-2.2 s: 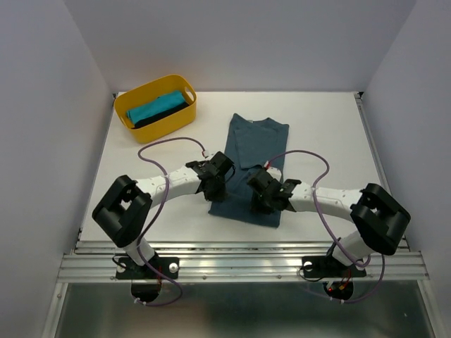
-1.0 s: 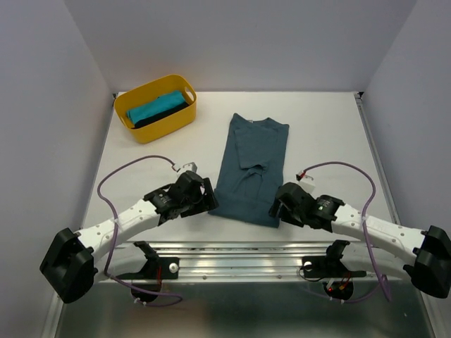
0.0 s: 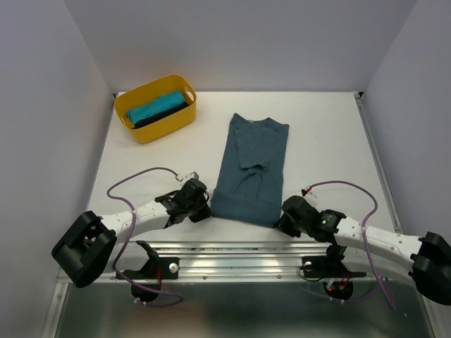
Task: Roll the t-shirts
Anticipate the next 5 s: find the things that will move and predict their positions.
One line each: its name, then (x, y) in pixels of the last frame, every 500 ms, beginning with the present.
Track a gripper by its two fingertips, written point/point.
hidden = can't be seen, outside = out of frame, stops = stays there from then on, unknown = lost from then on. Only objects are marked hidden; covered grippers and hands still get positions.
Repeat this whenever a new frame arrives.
dark blue t-shirt: (252, 172) (252, 171) (253, 169) (253, 167) (253, 164) stops
robot's left gripper: (212, 214)/(212, 214) (212, 207)/(212, 207) (212, 206)/(212, 206) (211, 198)/(211, 198) (214, 190)/(214, 190) (216, 181)/(216, 181) (213, 179)/(220, 176) (210, 170)/(223, 166) (231, 179)/(231, 179) (235, 185)/(235, 185) (233, 181)/(233, 181)
robot's right gripper: (275, 226)/(277, 227) (276, 224)/(276, 224) (278, 219)/(278, 219) (277, 213)/(277, 213) (279, 204)/(279, 204) (283, 194)/(283, 194) (283, 188)/(286, 190) (284, 184)/(288, 186) (285, 177)/(290, 179) (269, 191)/(269, 191) (272, 189)/(272, 189)

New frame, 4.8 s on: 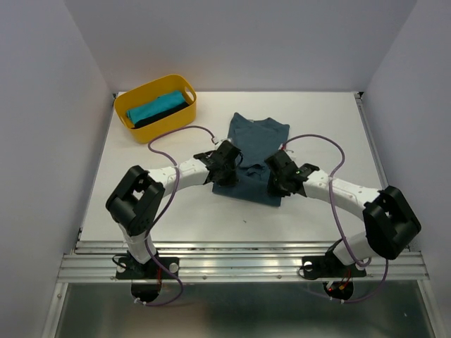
dark blue t-shirt: (254, 161) (253, 160) (253, 160) (254, 160) (253, 159) (253, 159) (254, 163) (255, 168) (255, 168) (257, 169) (265, 177)
robot's left gripper: (234, 183)/(234, 183) (227, 182)/(227, 182) (224, 172)/(224, 172) (220, 179)/(220, 179) (220, 183)/(220, 183) (220, 183)/(220, 183) (217, 180)/(217, 180) (212, 167)/(212, 167) (209, 178)/(209, 178) (214, 184)/(214, 184) (217, 177)/(217, 177)
robot's right gripper: (270, 192)/(270, 192) (271, 188)/(271, 188) (257, 180)/(257, 180) (260, 177)/(260, 177) (275, 186)/(275, 186) (276, 190)/(276, 190) (271, 201)/(271, 201) (273, 188)/(274, 189) (286, 164)/(287, 165) (283, 169)/(283, 169) (290, 188)/(292, 189)

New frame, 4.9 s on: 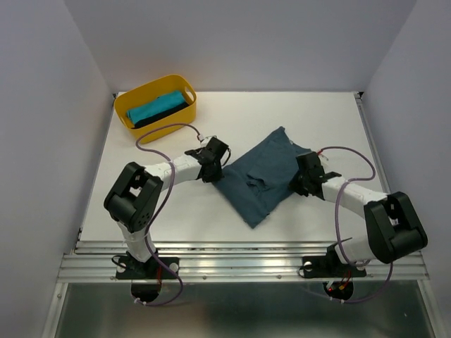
robot's left gripper: (217, 179)/(217, 179) (212, 162)/(212, 162) (168, 156)/(168, 156) (170, 167)/(170, 167) (171, 172)/(171, 172) (172, 173)/(172, 173) (177, 174)/(177, 174) (199, 186)/(199, 186) (196, 186)/(215, 180) (205, 187)/(221, 176) (216, 185)/(219, 182)
robot's right gripper: (290, 186)/(291, 187) (269, 177)/(277, 178) (231, 202)/(248, 192) (228, 205)/(243, 191) (237, 201)/(242, 197) (238, 197)/(239, 196) (226, 200)/(227, 200) stops

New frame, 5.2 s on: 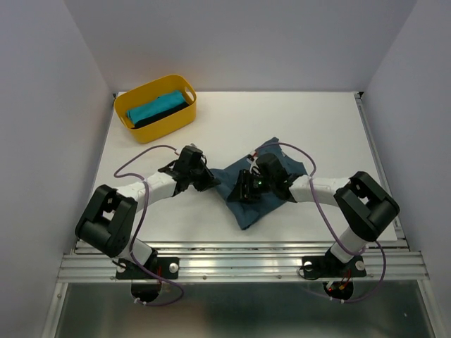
robot's left gripper: (218, 182)/(218, 182) (216, 185)/(216, 184) (215, 186)/(216, 185) (215, 186)/(216, 185) (215, 186)/(216, 185) (215, 185)/(216, 185) (213, 182)/(219, 179) (209, 173)/(222, 167) (212, 171)/(212, 171) (215, 181)/(215, 181) (223, 186)/(223, 186)
robot's right gripper: (227, 200)/(234, 201) (219, 207)/(239, 201) (223, 226)/(243, 212) (233, 222)/(251, 210) (241, 221)/(250, 215) (244, 221)/(246, 220) (241, 221)/(243, 220) (238, 225)/(240, 224) (239, 223)/(241, 223) (241, 222)/(242, 222) (242, 221)/(244, 221)

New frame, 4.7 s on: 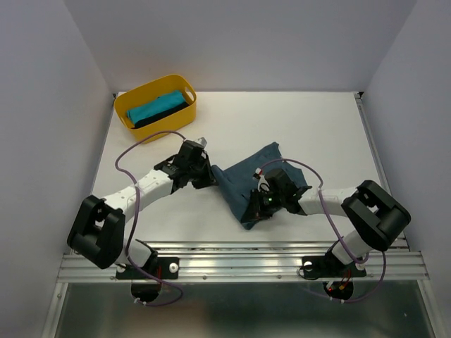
robot's left gripper: (218, 183)/(218, 183) (226, 184)/(226, 184) (232, 184)/(232, 184) (234, 185)/(234, 185) (237, 186)/(237, 186) (240, 184)/(240, 184) (240, 180)/(240, 180) (232, 176)/(232, 176) (229, 181)/(229, 181) (224, 168)/(224, 168) (187, 162)/(187, 162)
robot's right gripper: (241, 221)/(242, 222) (243, 220)/(244, 220) (245, 221)/(246, 222) (248, 215)/(260, 216) (259, 196)/(263, 196) (256, 215)/(256, 215) (258, 216)/(258, 216) (258, 216)/(258, 216) (262, 214)/(262, 214) (243, 202)/(258, 199) (242, 219)/(259, 209)

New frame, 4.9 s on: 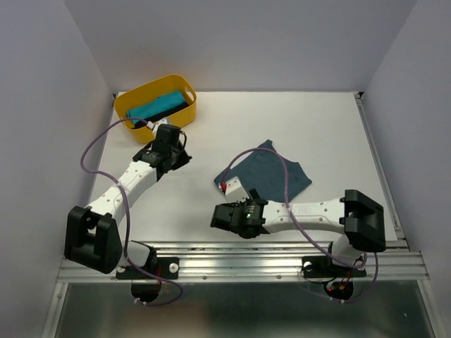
dark blue t-shirt: (262, 182) (262, 182) (262, 182) (260, 185) (258, 187) (256, 189) (256, 190) (255, 190) stops
robot's left gripper: (188, 159)/(188, 159) (188, 168)/(188, 168) (189, 171)/(189, 171) (192, 172)/(192, 172) (191, 178)/(207, 172) (209, 191)/(225, 182) (216, 189)/(228, 182) (222, 185)/(224, 184) (217, 187)/(219, 186) stops
robot's right gripper: (241, 217)/(259, 207) (247, 222)/(261, 210) (251, 214)/(253, 213) (244, 215)/(247, 214) (237, 218)/(240, 217) (235, 219)/(237, 219) (235, 219)/(238, 219) (236, 221)/(241, 220) (228, 216)/(246, 208) (228, 227)/(246, 214) (234, 219)/(241, 214)

